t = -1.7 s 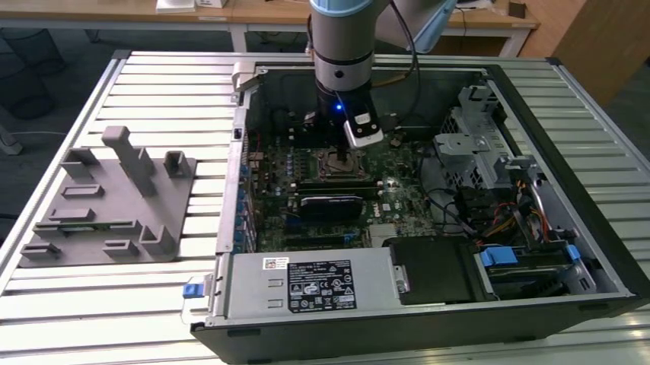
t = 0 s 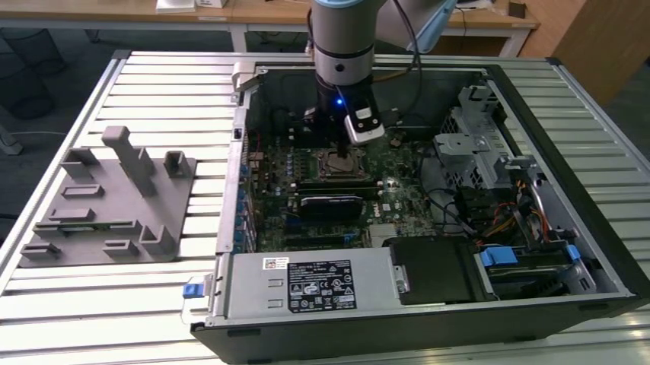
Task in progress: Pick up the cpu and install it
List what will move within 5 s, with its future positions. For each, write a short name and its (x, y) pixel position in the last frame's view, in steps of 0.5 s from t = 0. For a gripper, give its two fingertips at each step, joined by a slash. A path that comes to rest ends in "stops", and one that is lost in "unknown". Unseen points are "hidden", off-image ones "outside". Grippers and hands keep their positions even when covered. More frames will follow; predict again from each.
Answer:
gripper: (342, 158)/(342, 158) (343, 157)/(342, 157) (343, 159)/(343, 159) (344, 160)/(343, 160) (344, 157)/(344, 157) (345, 158)/(344, 158) (345, 163)/(345, 163) (346, 168)/(346, 168) (347, 172)/(346, 172) stops

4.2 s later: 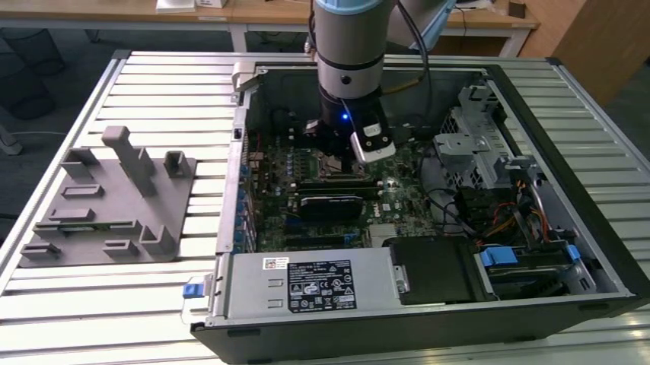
gripper: (347, 173)/(347, 173) (347, 173)/(347, 173) (346, 173)/(346, 173) (345, 173)/(345, 173) (344, 174)/(343, 174) (343, 174)/(343, 174) (340, 175)/(340, 175) (337, 176)/(337, 176) stops

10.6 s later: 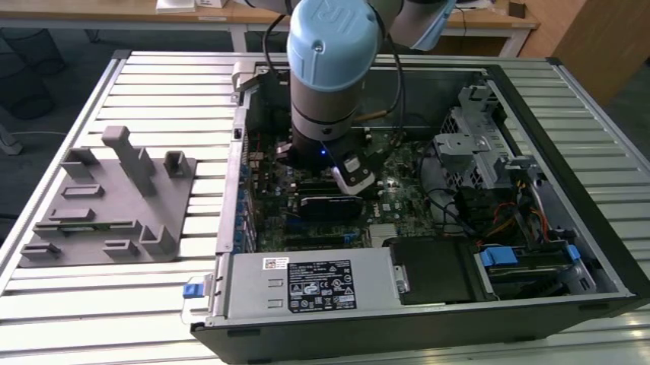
gripper: (317, 177)/(317, 177) (317, 172)/(317, 172) (317, 166)/(317, 166) (318, 162)/(317, 162) (318, 162)/(318, 162) (322, 164)/(322, 164) (329, 164)/(328, 164) (335, 169)/(335, 169) (335, 171)/(334, 171) (332, 173)/(331, 173) (329, 174)/(329, 174)

